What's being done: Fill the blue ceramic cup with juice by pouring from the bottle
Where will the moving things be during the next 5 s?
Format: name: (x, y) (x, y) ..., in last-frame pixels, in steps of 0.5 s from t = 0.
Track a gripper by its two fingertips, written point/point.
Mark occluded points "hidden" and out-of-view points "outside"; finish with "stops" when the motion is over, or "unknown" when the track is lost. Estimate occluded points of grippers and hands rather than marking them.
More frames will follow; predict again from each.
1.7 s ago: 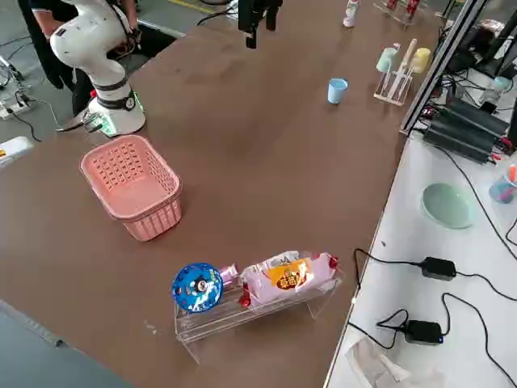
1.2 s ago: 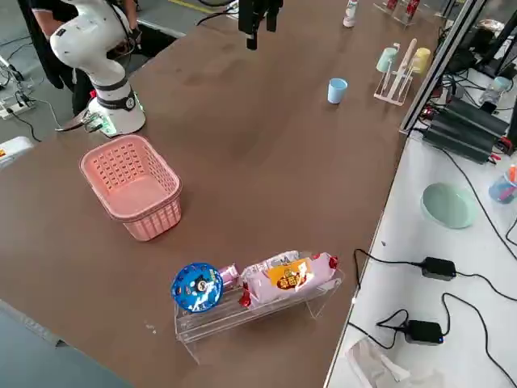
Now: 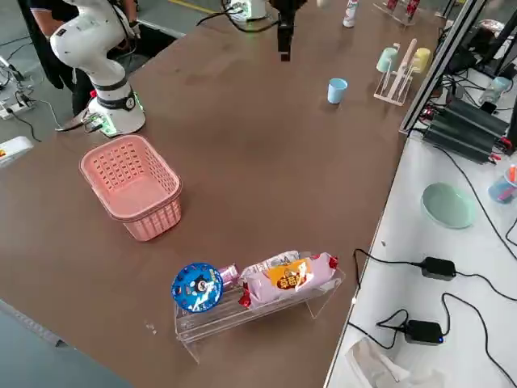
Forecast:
white and pink juice bottle: (351, 11) (351, 11) (351, 11) (351, 11) (351, 11) (351, 11) (351, 11) (351, 11) (351, 11) (355, 12) (362, 13)
robot's left gripper: outside outside outside outside outside outside (349, 1)/(364, 6) (346, 5)/(361, 10) (344, 8)/(357, 13) (347, 9)/(356, 12) (357, 8)/(363, 10)
robot's right gripper: (287, 60)/(289, 36) (330, 86)/(314, 65) (344, 105)/(324, 91) (336, 112)/(319, 99) (329, 112)/(313, 100) (336, 106)/(320, 95) (342, 105)/(325, 94) (343, 106)/(326, 96) (340, 105)/(324, 95) stops

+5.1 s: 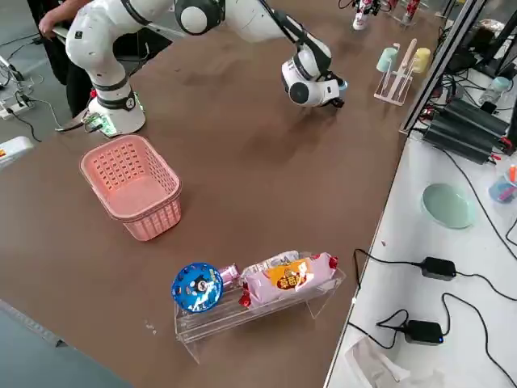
white and pink juice bottle: (363, 13) (365, 20) (364, 27) (363, 33) (362, 38) (360, 44) (359, 48) (357, 52) (354, 55) (352, 58) (352, 60)
robot's left gripper: (358, 10)/(365, 12) (360, 20)/(366, 22) (358, 30)/(366, 33) (355, 36)/(363, 39) (357, 44)/(366, 47) (355, 53)/(363, 56) (352, 60)/(361, 62) (350, 65)/(358, 66) (348, 66)/(356, 67) (346, 67)/(355, 69) (346, 70)/(354, 71)

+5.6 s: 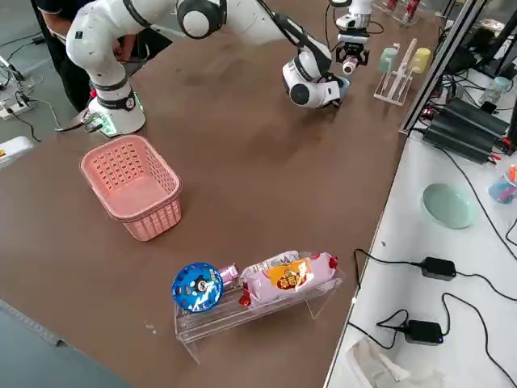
white and pink juice bottle: (351, 62) (351, 63) (351, 63) (351, 63) (353, 62) (354, 61) (353, 61) (353, 61) (355, 58) (370, 44) (377, 28)
robot's left gripper: (345, 71)/(353, 72) (346, 70)/(354, 71) (346, 71)/(354, 71) (349, 69)/(357, 70) (349, 69)/(357, 69) (351, 67)/(359, 68) (351, 68)/(359, 68) (348, 69)/(356, 70) (348, 70)/(356, 71) (362, 60)/(371, 61) (370, 38)/(379, 39)

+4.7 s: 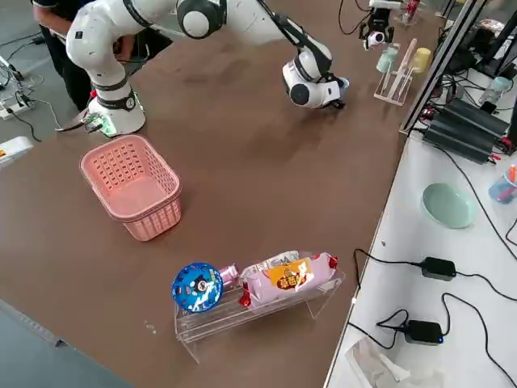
white and pink juice bottle: (376, 38) (377, 21) (374, 12) (372, 6) hidden hidden hidden hidden hidden (356, 18) (356, 18)
robot's left gripper: (367, 50)/(376, 51) (369, 31)/(378, 33) (370, 18)/(378, 20) (366, 4)/(373, 5) (361, 1)/(368, 2) (356, 8)/(362, 9) (355, 14)/(362, 15) (353, 17)/(361, 18) (352, 17)/(361, 19) (350, 15)/(366, 18) (351, 14)/(367, 16)
robot's right gripper: (341, 103)/(325, 93) (343, 104)/(326, 94) (347, 107)/(329, 98) (349, 124)/(332, 113) (355, 131)/(346, 115) (352, 123)/(353, 106) (346, 107)/(352, 89) (331, 88)/(342, 71) (316, 86)/(332, 68) (285, 68)/(304, 50) (260, 58)/(281, 41)

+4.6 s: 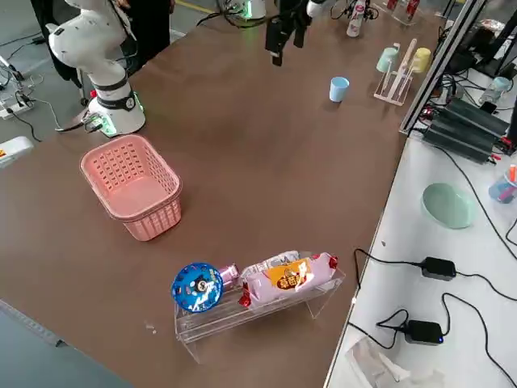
robot's left gripper: (350, 15)/(366, 18) (351, 13)/(367, 16) (350, 12)/(366, 15) (349, 11)/(365, 14) (349, 7)/(364, 9) outside outside outside outside outside outside
robot's right gripper: (278, 63)/(297, 47) (260, 58)/(280, 41) (259, 57)/(279, 40) (254, 56)/(274, 39) (254, 56)/(274, 39) (256, 56)/(276, 39) stops

